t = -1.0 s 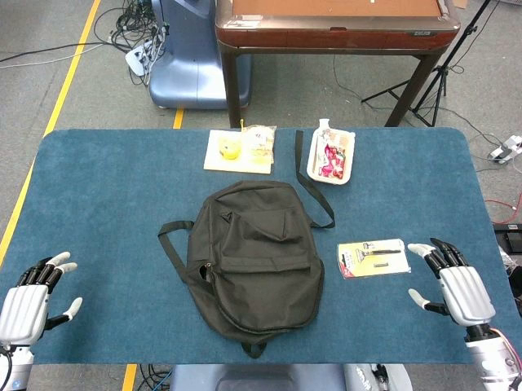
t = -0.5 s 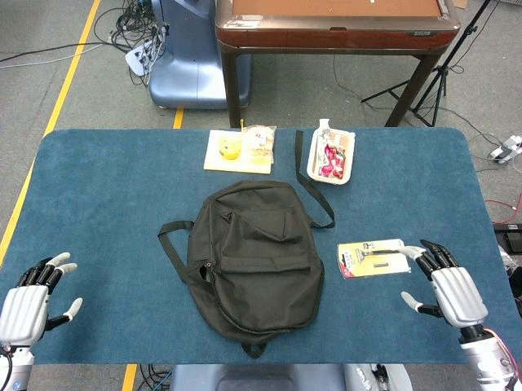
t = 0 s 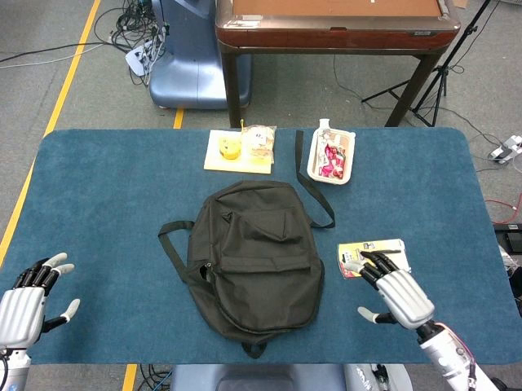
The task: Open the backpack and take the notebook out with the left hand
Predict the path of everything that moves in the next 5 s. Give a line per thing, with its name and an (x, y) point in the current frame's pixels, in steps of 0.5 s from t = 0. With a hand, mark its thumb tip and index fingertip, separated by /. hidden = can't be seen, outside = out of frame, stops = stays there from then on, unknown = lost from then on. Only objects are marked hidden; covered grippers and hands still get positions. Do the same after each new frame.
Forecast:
left robot hand: (77, 301)/(73, 266) (74, 302)/(69, 268) (73, 303)/(68, 269) (72, 302)/(68, 268) (75, 299)/(71, 265) (98, 287)/(99, 255) (141, 288)/(148, 262) (191, 303)/(204, 285) (214, 303)/(233, 283) (221, 301)/(249, 278) (228, 298)/(257, 275)
right robot hand: (359, 310)/(344, 266) (307, 336)/(277, 285) (277, 338)/(245, 290) (260, 327)/(233, 284) (260, 291)/(249, 273) (254, 260)/(249, 245) (250, 232)/(247, 217) (240, 216)/(238, 201) (241, 214)/(239, 199) (248, 215)/(244, 199) (251, 217)/(247, 201)

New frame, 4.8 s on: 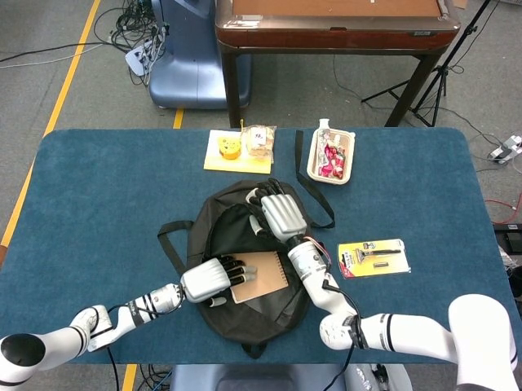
brown spiral notebook: (254, 275) (256, 274) (260, 272) (262, 268) (262, 272) (255, 284) (233, 288) (201, 267) (177, 228) (179, 205) (179, 229)
left robot hand: (225, 300)/(254, 277) (232, 296)/(261, 271) (239, 292)/(264, 268) (242, 280)/(261, 268) (241, 280)/(256, 275) (233, 279)/(247, 279) (206, 268)/(225, 273) (170, 248)/(193, 252) (148, 218)/(170, 218) (161, 196)/(175, 192) (186, 231)/(202, 203)
right robot hand: (251, 217)/(247, 200) (251, 217)/(248, 201) (253, 216)/(250, 201) (258, 212)/(254, 196) (265, 208)/(262, 192) (273, 207)/(269, 191) (272, 217)/(268, 199) (261, 257)/(245, 218) (268, 283)/(244, 228) (311, 262)/(295, 203) (346, 248)/(339, 187)

